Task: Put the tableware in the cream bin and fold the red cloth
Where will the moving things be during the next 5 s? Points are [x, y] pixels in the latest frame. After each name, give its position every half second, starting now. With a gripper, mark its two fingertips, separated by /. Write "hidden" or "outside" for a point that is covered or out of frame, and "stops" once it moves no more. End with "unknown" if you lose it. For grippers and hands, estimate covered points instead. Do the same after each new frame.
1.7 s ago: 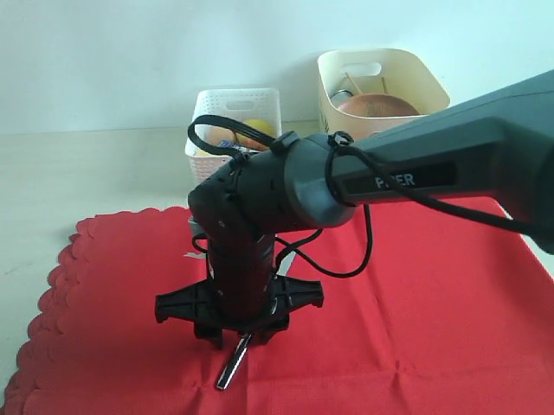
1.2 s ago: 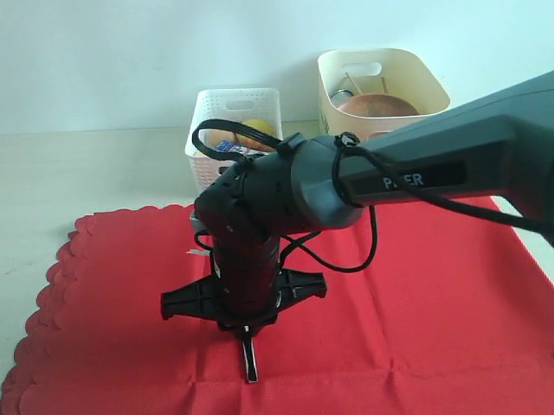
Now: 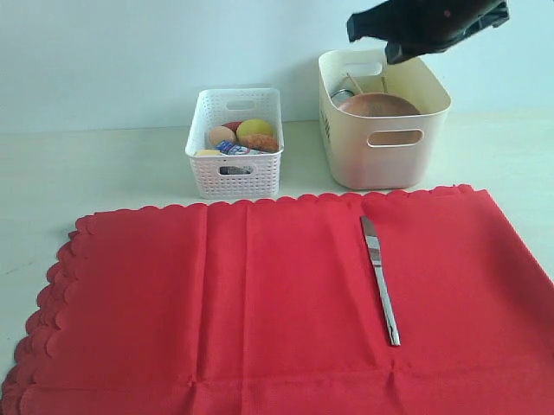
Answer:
silver table knife: [379, 278] [379, 278] [381, 277] [387, 256] [387, 119] [386, 27] [365, 82] [358, 101] [354, 112] stops
robot's right gripper: [388, 61]/[388, 61] [370, 249]/[400, 243] [362, 294]/[390, 285] [387, 278]/[396, 276] [390, 139]/[399, 136] [384, 29]/[392, 27] [368, 97]/[375, 95] [360, 104]/[390, 92] [437, 2]/[439, 2] outside outside

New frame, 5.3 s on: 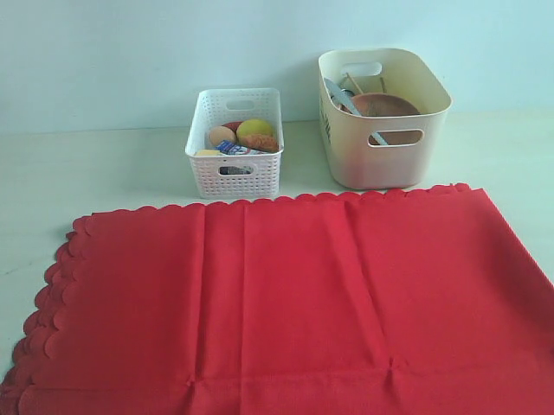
robot's left gripper: outside outside outside outside outside outside outside outside outside [45, 283]/[107, 266] [49, 324]/[106, 304]

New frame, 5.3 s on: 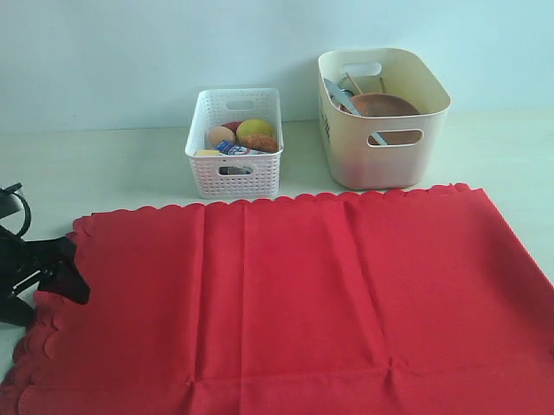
red scalloped cloth: [287, 308] [287, 307] [286, 305] [286, 304] [326, 303] [361, 295] [397, 292] [421, 295] [436, 300] stops
robot's left gripper: [55, 323]/[111, 304] [93, 323]/[128, 307] [110, 296]/[112, 295] [135, 264]/[137, 262] [227, 216]/[229, 215] [330, 138]/[333, 137] [442, 157]/[445, 155] [515, 203]/[518, 202] outside [519, 275]/outside [456, 223]/[549, 259]

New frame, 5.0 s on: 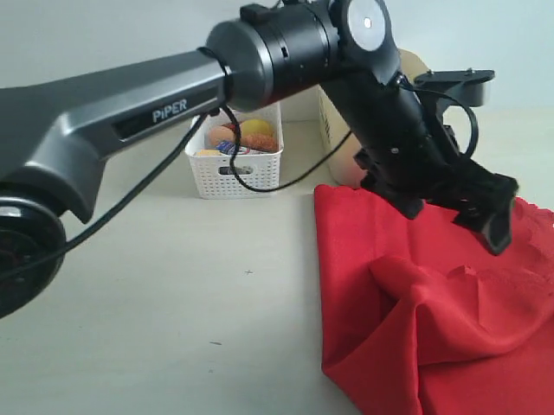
red scalloped cloth: [439, 300] [439, 300] [439, 300] [439, 300] [439, 300] [439, 300] [439, 302] [449, 292] [463, 277] stops
robot's left gripper: [456, 223]/[549, 259] [371, 198]/[445, 252] [315, 191]/[360, 230] [271, 200]/[317, 250] [366, 201]/[414, 283] [390, 196]/[446, 274] [437, 250]/[487, 334] [433, 312]/[476, 403] [457, 343]/outside [376, 268]/[376, 268] [289, 240]/[289, 241]
robot's right gripper: outside outside outside [547, 164]/[547, 164] [540, 177]/[549, 178] [503, 186]/[539, 181] [508, 227]/[526, 223] [522, 209]/[524, 209] [498, 170]/[518, 170] [497, 193]/[546, 203] [532, 238]/outside

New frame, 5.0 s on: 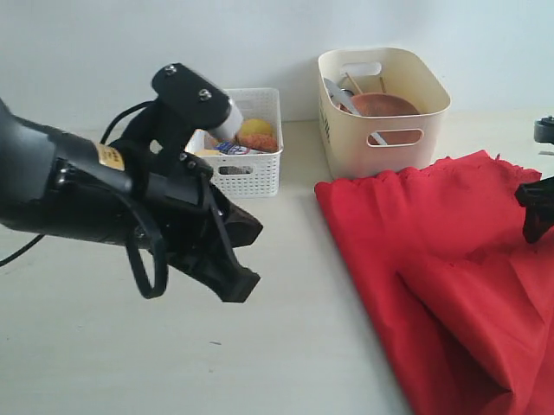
red scalloped cloth: [463, 279] [463, 279] [463, 279] [474, 281] [493, 283] [499, 284] [499, 284] [501, 283] [505, 282] [512, 279] [518, 269]
robot's left gripper: [289, 240]/[289, 241] [230, 184]/[230, 185] [115, 127]/[115, 128] [69, 126]/[70, 126] [72, 129]/[73, 130] [73, 132]/[74, 132] [73, 132]/[74, 132] [73, 132]/[74, 132] [75, 138]/[76, 139] stops
robot's right gripper: [532, 238]/outside [528, 239]/outside [525, 244]/outside [545, 255]/[550, 256] outside outside outside outside outside outside outside

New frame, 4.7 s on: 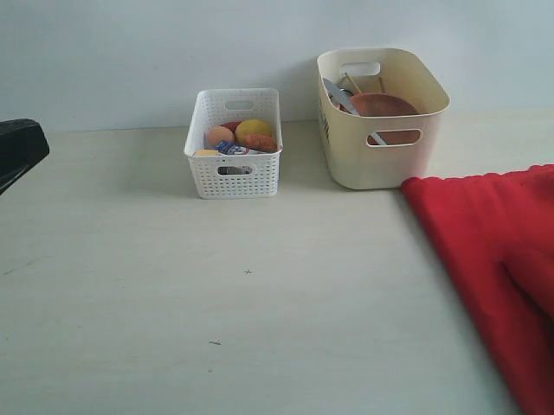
red scalloped cloth: [515, 277] [520, 264] [526, 252] [526, 239] [521, 219] [515, 200] [509, 185] [504, 180] [500, 187] stops
robot's left gripper: [75, 138]/[76, 139] [75, 138]/[76, 139] [75, 138]/[76, 139] [75, 138]/[76, 139] [75, 138]/[76, 139] [75, 139]/[76, 139] [76, 139]/[77, 140] [76, 140]/[77, 141] [74, 138]/[75, 138] [80, 158]/[81, 159] [85, 181]/[86, 181]

